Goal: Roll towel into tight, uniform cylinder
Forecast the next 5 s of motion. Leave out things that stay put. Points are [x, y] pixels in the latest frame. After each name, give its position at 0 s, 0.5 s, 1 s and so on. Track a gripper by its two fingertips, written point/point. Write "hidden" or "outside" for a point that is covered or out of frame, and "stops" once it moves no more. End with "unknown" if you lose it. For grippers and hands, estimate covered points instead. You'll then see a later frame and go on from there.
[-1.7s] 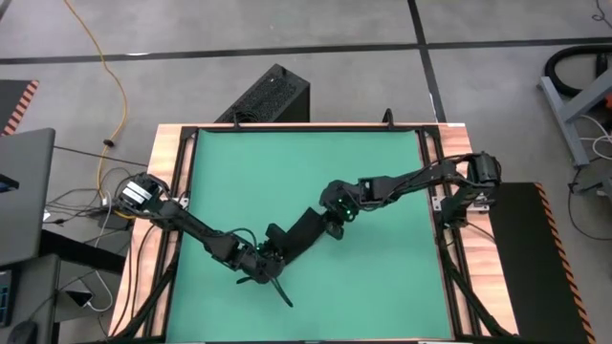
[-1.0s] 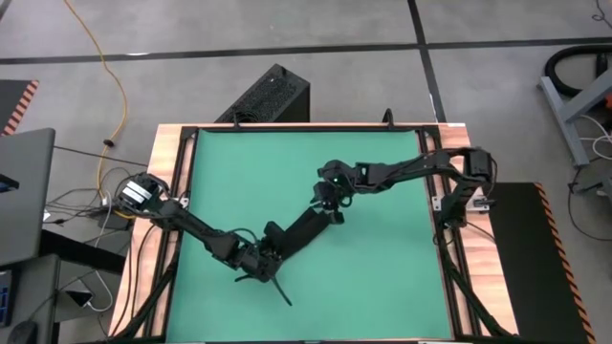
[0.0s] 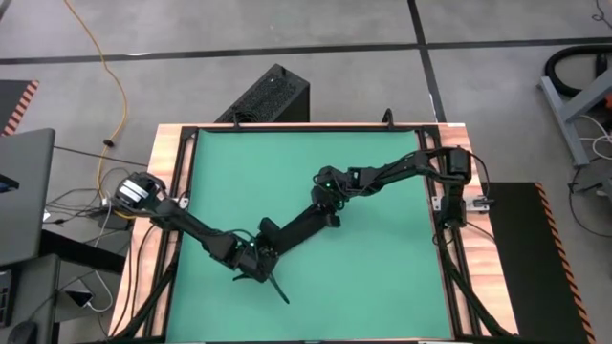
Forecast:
black towel: [296, 230] [295, 230] [295, 230] [295, 230] [295, 230] [295, 229] [294, 227] [293, 224] [292, 221] stops
robot's left gripper: [277, 241]/[277, 241] [271, 241]/[271, 241] [269, 233]/[269, 233] [274, 236]/[274, 245] [275, 240]/[275, 247] [271, 240]/[271, 240] [266, 233]/[266, 233] [261, 227]/[261, 227] [260, 218]/[260, 218] stops
robot's right gripper: [314, 211]/[314, 207] [317, 215]/[317, 211] [317, 217]/[317, 213] [317, 217]/[317, 213] [317, 218]/[317, 214] [318, 219]/[318, 215] [320, 220]/[320, 216] [322, 223]/[322, 219] [323, 223]/[323, 218] [322, 207]/[323, 203] [311, 219]/[311, 215]

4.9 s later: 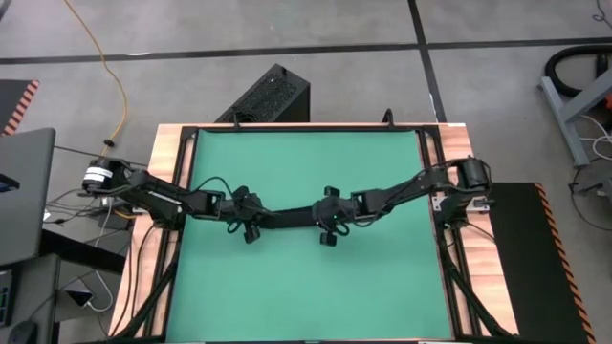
black towel: [291, 218] [289, 219] [287, 221] [285, 223] [284, 224] stops
robot's left gripper: [259, 219]/[259, 219] [259, 220]/[259, 220] [262, 214]/[262, 214] [256, 232]/[256, 232] [251, 232]/[252, 233] [248, 224]/[248, 224] [271, 227]/[271, 227] [268, 230]/[268, 230] [265, 232]/[265, 232] [264, 233]/[264, 233] [260, 227]/[260, 227]
robot's right gripper: [311, 221]/[311, 216] [313, 211]/[314, 207] [313, 218]/[314, 215] [310, 220]/[312, 216] [310, 220]/[311, 217] [310, 220]/[311, 217] [308, 220]/[310, 216] [304, 218]/[305, 214] [297, 201]/[299, 198] [305, 209]/[305, 208] [310, 227]/[311, 226]

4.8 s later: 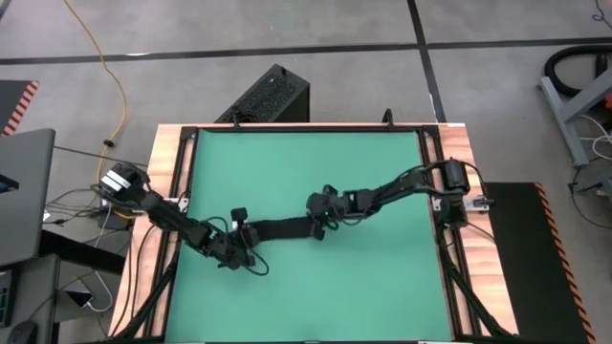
robot's left gripper: [263, 231]/[263, 231] [262, 227]/[262, 227] [262, 227]/[262, 227] [266, 236]/[266, 236] [266, 237]/[266, 237] [268, 236]/[268, 236] [271, 235]/[271, 235] [263, 234]/[263, 234] [262, 232]/[262, 232] [241, 212]/[241, 212] [222, 194]/[222, 194]
robot's right gripper: [309, 220]/[309, 219] [311, 219]/[312, 218] [294, 224]/[294, 223] [299, 221]/[300, 220] [289, 223]/[290, 222] [291, 231]/[291, 230] [293, 232]/[294, 231] [291, 234]/[292, 234] [289, 231]/[289, 229] [318, 208]/[318, 206] [366, 194]/[367, 193]

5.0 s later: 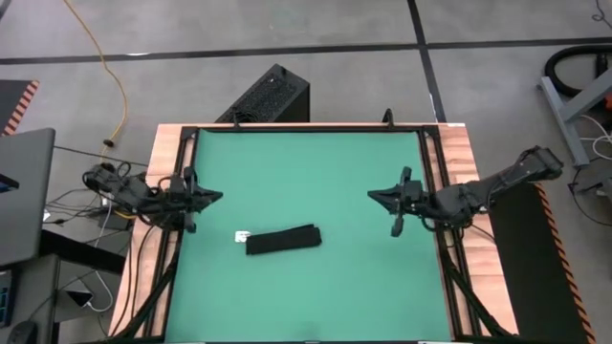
robot's left gripper: [222, 194]/[222, 194] [235, 208]/[235, 208] [236, 209]/[236, 209] [234, 221]/[234, 221] [229, 204]/[229, 204] [226, 197]/[226, 197] [231, 201]/[231, 201] [234, 206]/[234, 206] [234, 217]/[234, 217] stops
robot's right gripper: [366, 194]/[367, 193] [380, 199]/[381, 198] [374, 209]/[374, 208] [376, 228]/[375, 226] [378, 203]/[378, 201] [408, 180]/[408, 178] [394, 184]/[394, 183] [386, 198]/[386, 196] stops

